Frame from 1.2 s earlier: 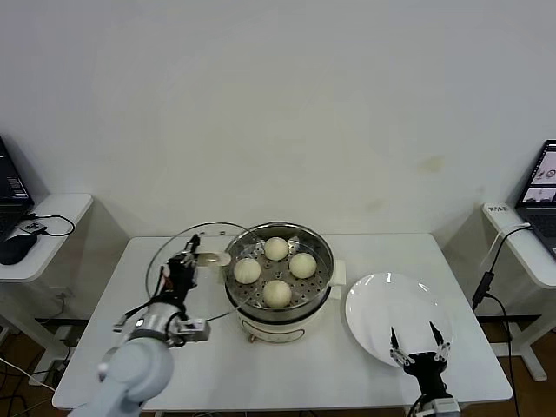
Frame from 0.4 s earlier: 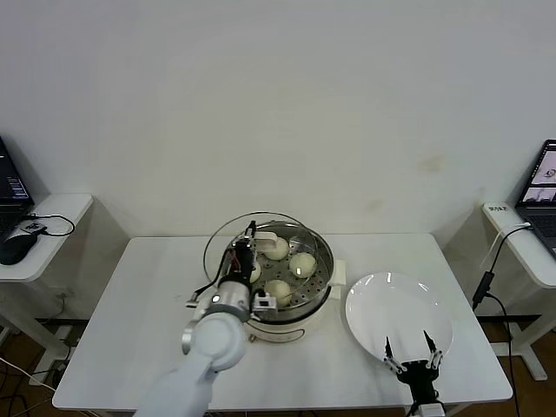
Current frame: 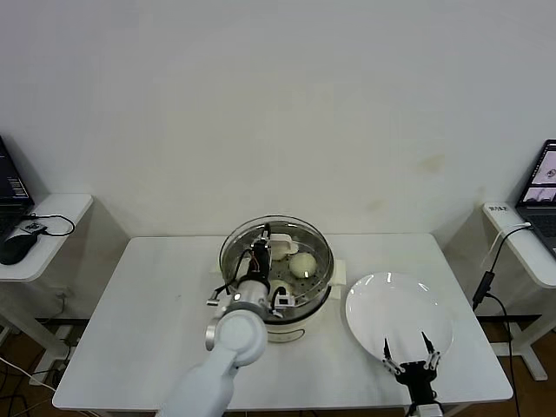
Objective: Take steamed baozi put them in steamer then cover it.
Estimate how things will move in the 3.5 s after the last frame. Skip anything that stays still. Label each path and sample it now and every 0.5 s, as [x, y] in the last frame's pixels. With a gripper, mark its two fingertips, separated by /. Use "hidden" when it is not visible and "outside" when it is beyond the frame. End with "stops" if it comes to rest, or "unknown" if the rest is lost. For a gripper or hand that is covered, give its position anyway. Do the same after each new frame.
robot's left gripper: [267, 222]/[267, 224] [274, 228]/[275, 230] [273, 231]/[274, 233] [273, 227]/[274, 238] [261, 231]/[269, 257] [193, 260]/[227, 282] [155, 309]/[195, 315] [142, 323]/[181, 325]
robot's right gripper: [424, 334]/[388, 338] [421, 334]/[385, 339] [418, 335]/[383, 341] [417, 336]/[382, 342] [415, 338]/[380, 344] [414, 338]/[378, 345] [410, 344]/[375, 352] [402, 346]/[366, 355]

